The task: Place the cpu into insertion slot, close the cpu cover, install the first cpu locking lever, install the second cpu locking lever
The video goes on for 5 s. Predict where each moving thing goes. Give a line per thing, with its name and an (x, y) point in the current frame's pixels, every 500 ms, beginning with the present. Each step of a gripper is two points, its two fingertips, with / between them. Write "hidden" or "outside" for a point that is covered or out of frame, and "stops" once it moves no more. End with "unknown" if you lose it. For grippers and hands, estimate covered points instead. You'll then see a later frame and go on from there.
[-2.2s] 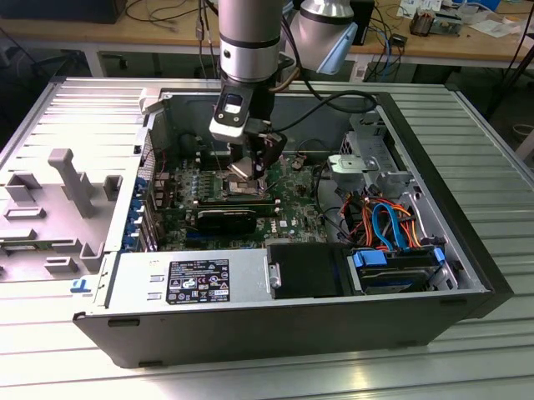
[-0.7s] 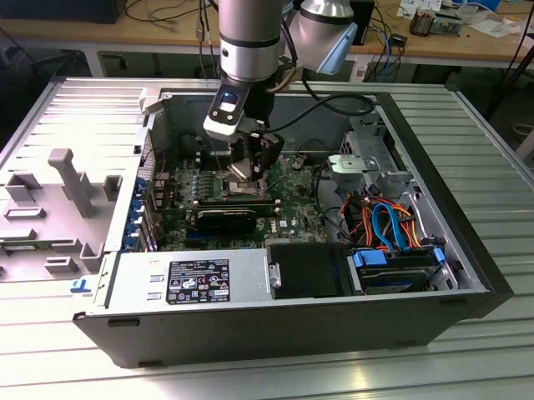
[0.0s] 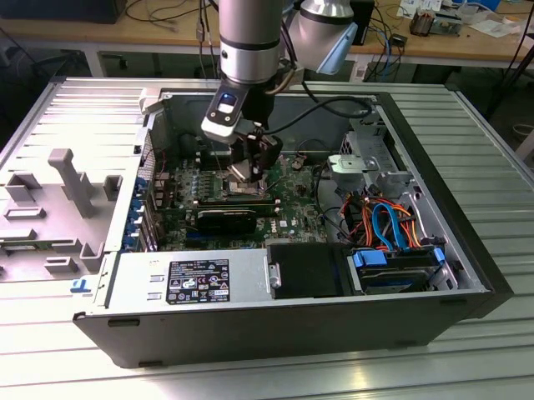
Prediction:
gripper: (254, 178)/(239, 164) (253, 179)/(239, 165) (252, 180)/(239, 165) (251, 180)/(239, 165) (251, 181)/(240, 165) (250, 181)/(240, 166) (249, 182)/(241, 166) (248, 183)/(241, 167) (247, 184)/(242, 167) stops

